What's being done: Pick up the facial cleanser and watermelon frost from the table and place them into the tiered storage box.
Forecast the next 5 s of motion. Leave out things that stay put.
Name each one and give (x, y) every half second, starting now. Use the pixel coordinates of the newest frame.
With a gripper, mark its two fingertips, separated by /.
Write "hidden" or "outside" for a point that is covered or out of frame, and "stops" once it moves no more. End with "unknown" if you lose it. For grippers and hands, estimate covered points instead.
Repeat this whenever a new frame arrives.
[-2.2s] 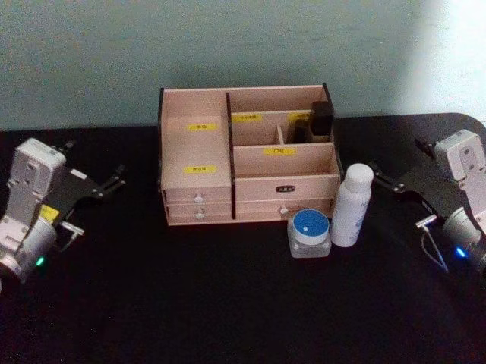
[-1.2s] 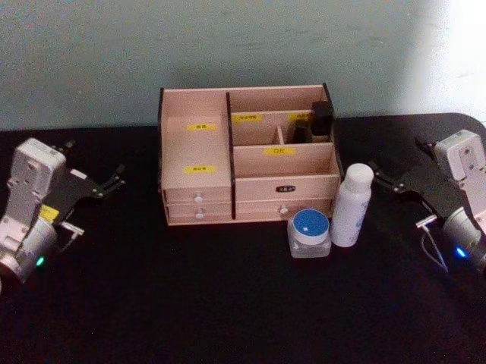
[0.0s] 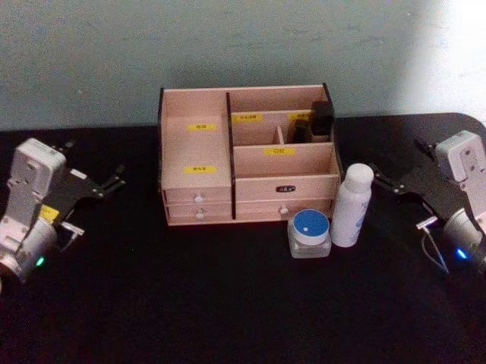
white spray bottle: (352, 206) (352, 206) (352, 206) (352, 206) (352, 206) (352, 206) (352, 206) (353, 205) (356, 199) (355, 170) (327, 135)
robot's right gripper: (374, 164)/(418, 140) (385, 181)/(429, 156) (378, 214)/(421, 184) (364, 226)/(407, 202) (347, 217)/(387, 194) (338, 206)/(377, 184) (336, 205)/(376, 183) (342, 201)/(369, 186) (347, 198)/(371, 185) (349, 164)/(374, 149) (315, 128)/(339, 113)

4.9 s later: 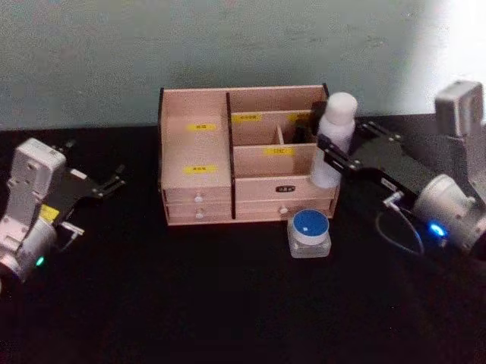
white spray bottle: (333, 140) (303, 111) (284, 96) (269, 96) (265, 100) (265, 113) (266, 125) stops
robot's right gripper: (325, 136)/(349, 121) (293, 107)/(317, 91) (273, 90)/(296, 76) (259, 91)/(281, 77) (256, 93)/(278, 80) (255, 108)/(276, 95) (256, 120)/(277, 107) (255, 121)/(277, 108) (250, 126)/(285, 104) (256, 119)/(292, 96) (281, 168)/(316, 140)

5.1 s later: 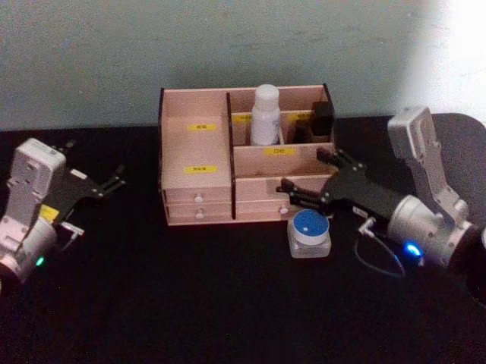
clear jar with blue lid: (309, 234) (309, 234) (309, 234) (309, 234) (309, 234) (309, 234) (309, 234) (309, 234) (288, 206) (262, 171) (235, 136)
robot's right gripper: (285, 179)/(320, 150) (304, 230)/(337, 201) (306, 244)/(339, 217) (299, 238)/(333, 211) (294, 236)/(327, 210) (294, 235)/(326, 210) (298, 231)/(322, 213) (299, 231)/(322, 212) (290, 217)/(313, 194) (260, 163)/(284, 139) (222, 135)/(246, 112)

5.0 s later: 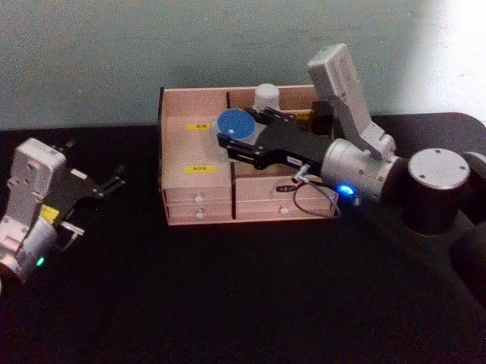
clear jar with blue lid: (235, 136) (212, 124) (206, 127) (204, 134) (202, 140) stops
robot's right gripper: (222, 135)/(246, 112) (198, 120)/(221, 99) (189, 126)/(212, 107) (189, 135)/(211, 116) (189, 136)/(212, 116) (186, 139)/(217, 113) (189, 125)/(221, 98) (223, 87)/(260, 61) (298, 74)/(339, 55) (349, 102)/(393, 89) (360, 148)/(404, 137)

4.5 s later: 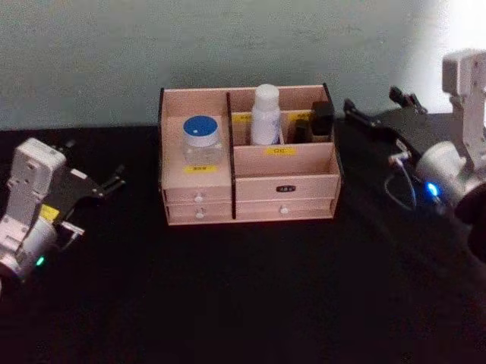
robot's right gripper: (349, 102)/(393, 89) (360, 148)/(404, 137) (356, 164)/(398, 153) stops

